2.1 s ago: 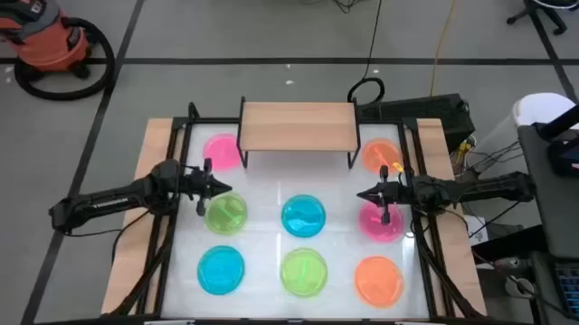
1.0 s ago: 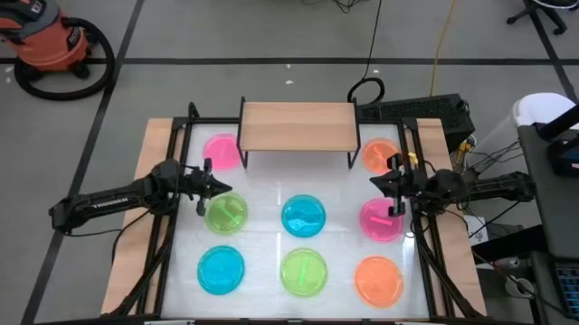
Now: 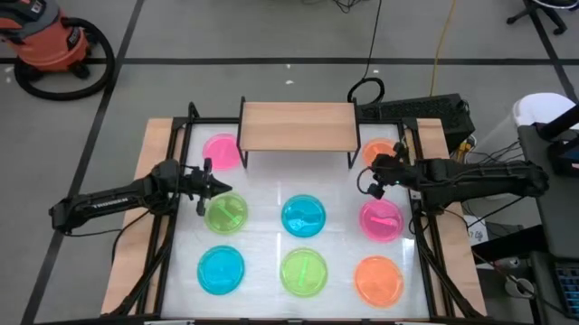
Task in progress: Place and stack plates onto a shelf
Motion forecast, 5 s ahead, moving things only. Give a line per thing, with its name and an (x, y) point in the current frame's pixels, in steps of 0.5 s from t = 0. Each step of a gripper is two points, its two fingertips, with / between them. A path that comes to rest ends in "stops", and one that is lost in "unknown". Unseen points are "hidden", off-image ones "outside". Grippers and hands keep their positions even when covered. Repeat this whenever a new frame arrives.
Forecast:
orange plate: (382, 157) (382, 157) (382, 157) (382, 157) (380, 153) (370, 138) (351, 114) (328, 128) stops
robot's right gripper: (369, 168)/(372, 163) (368, 174)/(375, 166) (368, 173)/(374, 166) (371, 171)/(373, 169) (372, 164)/(372, 164) (377, 136)/(377, 136) (348, 131)/(348, 131) (322, 145)/(322, 145) (320, 148)/(320, 148) (320, 147)/(322, 143) (311, 158)/(314, 150)

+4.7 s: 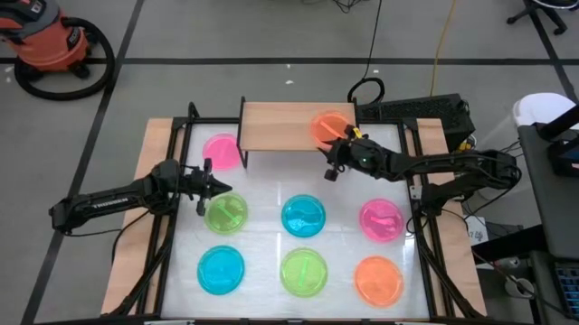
robot's left gripper: (232, 189)/(232, 190) (232, 189)/(232, 190) (232, 189)/(232, 190) (232, 188)/(232, 189) (229, 180)/(228, 181) (230, 171)/(230, 172) (230, 172)/(231, 173) (224, 165)/(228, 174) (223, 163)/(227, 172) (225, 167)/(225, 168) (225, 172)/(225, 173)
robot's right gripper: (317, 147)/(320, 142) (316, 172)/(317, 164) (335, 203)/(335, 197) (340, 201)/(339, 195) stops

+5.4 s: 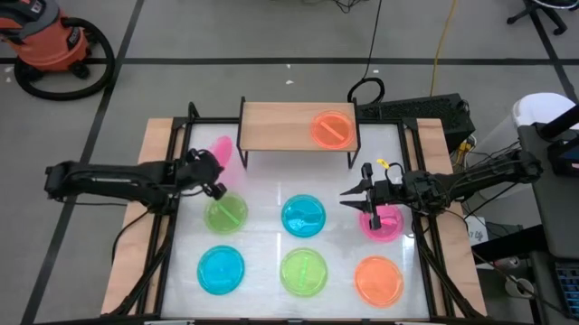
pink plate: (218, 155) (255, 147) (293, 138) (330, 129) stops
robot's left gripper: (224, 168)/(224, 168) (229, 132)/(229, 132) (297, 139)/(297, 139) (320, 150)/(320, 150) (320, 146)/(320, 150) (322, 136)/(322, 147) (320, 129)/(321, 142) (322, 153)/(320, 166) (316, 154)/(314, 166) (315, 135)/(316, 147) (315, 132)/(317, 144)
robot's right gripper: (340, 201)/(339, 195) (339, 196)/(339, 190) (341, 191)/(341, 185) stops

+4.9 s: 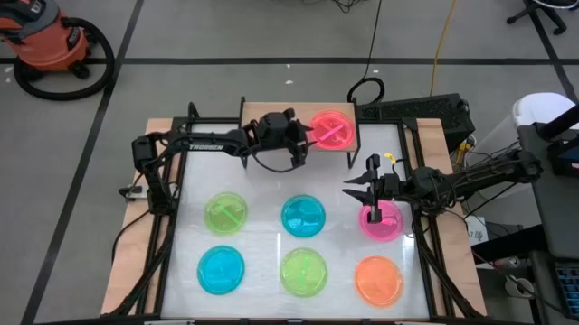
blue plate: (303, 216) (303, 216) (303, 216) (303, 216) (303, 216) (303, 216) (303, 216) (303, 216) (305, 214) (311, 209) (314, 203)
robot's left gripper: (313, 130)/(316, 142) (319, 136)/(321, 148) (321, 138)/(323, 150) (307, 139)/(310, 154) (266, 161)/(269, 176) (263, 172)/(265, 186) stops
robot's right gripper: (343, 189)/(343, 183) (342, 190)/(342, 183) (342, 190)/(342, 184) (341, 192)/(341, 186) (335, 205)/(335, 198) (346, 226)/(347, 220) (355, 236)/(356, 230) (330, 233)/(329, 228) (320, 231)/(319, 223) (319, 228)/(318, 223) (318, 226)/(318, 226)

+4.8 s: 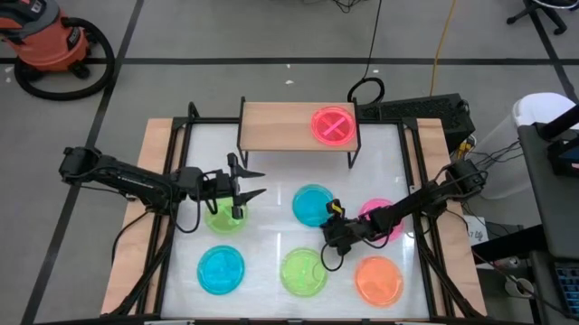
blue plate: (314, 206) (314, 200) (320, 171) (330, 129) (333, 122) stops
robot's left gripper: (265, 175)/(267, 189) (265, 175)/(267, 190) (265, 175)/(267, 190) (265, 175)/(267, 190) (265, 175)/(267, 190) (265, 175)/(267, 190) (265, 175)/(267, 190) (257, 187)/(261, 198) (244, 214)/(248, 223) stops
robot's right gripper: (319, 225)/(319, 225) (318, 225)/(318, 225) (322, 197)/(322, 197) (325, 143)/(325, 143) (328, 144)/(328, 144) (328, 144)/(329, 142) (330, 141)/(332, 135) (325, 164)/(327, 157) (327, 180)/(328, 173) stops

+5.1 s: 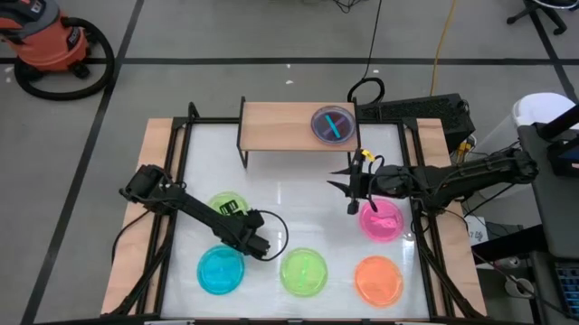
green plate: (226, 213) (227, 209) (256, 206) (288, 172) (319, 138) (333, 125) stops
robot's left gripper: (241, 217)/(245, 225) (242, 218)/(243, 220) (259, 224)/(259, 224) (298, 180)/(298, 181) (318, 145)/(318, 146) (322, 135)/(321, 141) (319, 128)/(320, 140) (292, 148)/(293, 154) (267, 178)/(268, 184) stops
robot's right gripper: (328, 180)/(329, 173) (328, 180)/(329, 174) (328, 180)/(329, 173) (340, 186)/(341, 179) (347, 188)/(348, 180) (347, 188)/(348, 181) (347, 192)/(347, 184) (363, 209)/(363, 202) (360, 229)/(360, 223) (361, 236)/(361, 229) (371, 241)/(371, 235)

